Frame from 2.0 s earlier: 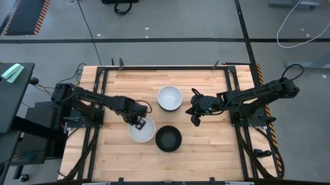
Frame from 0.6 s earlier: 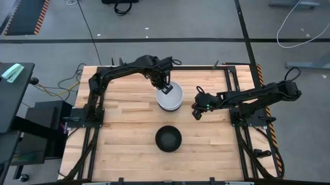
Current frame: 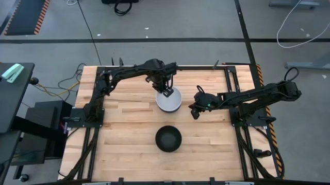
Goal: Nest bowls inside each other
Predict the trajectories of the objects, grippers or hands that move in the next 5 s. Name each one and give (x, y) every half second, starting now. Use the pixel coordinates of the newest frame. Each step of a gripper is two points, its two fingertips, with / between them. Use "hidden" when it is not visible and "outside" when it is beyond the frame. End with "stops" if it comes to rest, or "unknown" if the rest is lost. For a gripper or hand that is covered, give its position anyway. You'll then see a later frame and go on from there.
robot's left gripper: (161, 93)/(161, 93) (163, 94)/(164, 95) (162, 90)/(165, 93) (162, 89)/(165, 92) (160, 79)/(164, 81) (159, 83)/(162, 85) (164, 85)/(165, 85) (162, 89)/(162, 89) (164, 79)/(164, 80) (164, 78)/(164, 78) (153, 77)/(154, 78)
robot's right gripper: (189, 107)/(189, 107) (189, 107)/(189, 107) (189, 107)/(189, 107) (188, 106)/(188, 106) (187, 105)/(187, 105) (185, 99)/(185, 99) (186, 99)/(186, 99) (185, 101)/(185, 101) (183, 96)/(183, 96) (178, 98)/(178, 98) (179, 100)/(179, 100)

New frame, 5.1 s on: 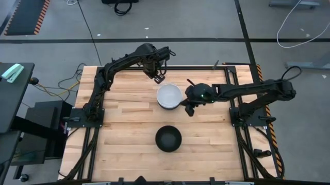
robot's left gripper: (151, 77)/(152, 78) (148, 73)/(149, 73) (145, 69)/(145, 69) (150, 75)/(151, 76) (152, 89)/(152, 90) (151, 113)/(151, 113) (148, 121)/(148, 122) (128, 117)/(128, 117) (124, 116)/(124, 116) (134, 117)/(135, 117) (131, 116)/(132, 117)
robot's right gripper: (180, 104)/(180, 104) (183, 113)/(183, 113) (184, 117)/(184, 117) (184, 116)/(184, 116) (183, 115)/(184, 115) (183, 115)/(184, 115) (184, 117)/(184, 117) (183, 116)/(184, 116) (184, 117)/(184, 116) (186, 123)/(186, 123) (179, 130)/(179, 129)

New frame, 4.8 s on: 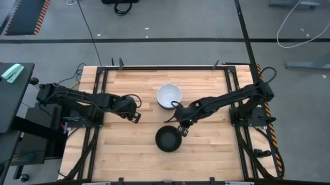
black bowl: (169, 139) (169, 139) (169, 139) (170, 140) (171, 137) (175, 107) (173, 93) (171, 94) (170, 96) stops
robot's left gripper: (134, 116)/(135, 116) (127, 116)/(129, 117) (128, 116)/(129, 117) (128, 116)/(130, 117) (129, 115)/(130, 115) (130, 114)/(130, 115) (133, 111)/(133, 112) (133, 104)/(133, 104) stops
robot's right gripper: (181, 126)/(181, 125) (178, 132)/(179, 129) (175, 134)/(176, 130) (175, 132)/(176, 131) (175, 126)/(175, 126) (183, 97)/(183, 97) (177, 83)/(177, 83) (172, 84)/(172, 84) (174, 87)/(174, 87) (173, 90)/(174, 89) (174, 88)/(175, 86)

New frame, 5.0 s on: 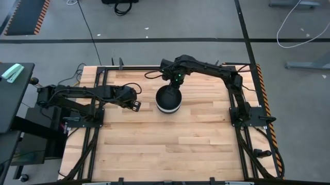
robot's left gripper: (133, 104)/(134, 104) (133, 104)/(134, 104) (133, 104)/(134, 104) (133, 103)/(134, 103) (136, 99)/(136, 99) (141, 97)/(141, 97) (139, 93)/(139, 93) (138, 94)/(138, 94) (139, 96)/(140, 97) (144, 99)/(144, 99) (145, 105)/(145, 105)
robot's right gripper: (174, 88)/(175, 86) (171, 87)/(172, 86) (172, 87)/(172, 87) (171, 88)/(171, 88) (171, 83)/(171, 83) (182, 78)/(182, 77) (191, 84)/(191, 84) (192, 96)/(192, 95) (196, 101)/(196, 101) (196, 105)/(196, 105) (197, 112)/(197, 111)

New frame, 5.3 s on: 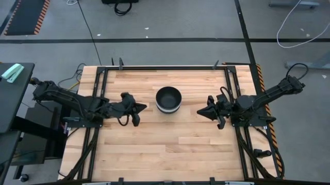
robot's left gripper: (147, 106)/(147, 106) (146, 104)/(146, 105) (142, 100)/(142, 101) (127, 92)/(127, 92) (120, 91)/(120, 93) (112, 91)/(112, 92) (102, 89)/(102, 90) (107, 93)/(107, 94) (110, 97)/(110, 97) (122, 104)/(121, 105) (125, 107)/(125, 108)
robot's right gripper: (197, 112)/(197, 112) (210, 110)/(210, 109) (213, 108)/(212, 108) (230, 101)/(229, 100) (237, 97)/(236, 97) (238, 97)/(237, 96) (244, 94)/(243, 93) (244, 94)/(243, 93) (235, 101)/(235, 101) (224, 111)/(223, 111) (211, 121)/(210, 121)

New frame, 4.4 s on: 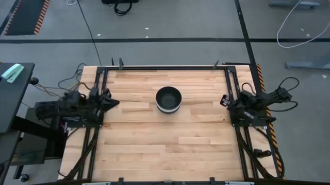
robot's left gripper: (119, 101)/(119, 102) (125, 108)/(125, 109) (125, 100)/(125, 100) (122, 98)/(122, 99) (124, 101)/(123, 102) (128, 104)/(128, 105) stops
robot's right gripper: (228, 108)/(227, 108) (212, 120)/(212, 120) (209, 121)/(209, 120) (208, 118)/(208, 117) (208, 118)/(208, 117) (206, 106)/(206, 105) (205, 102)/(205, 101) (205, 105)/(205, 105) stops

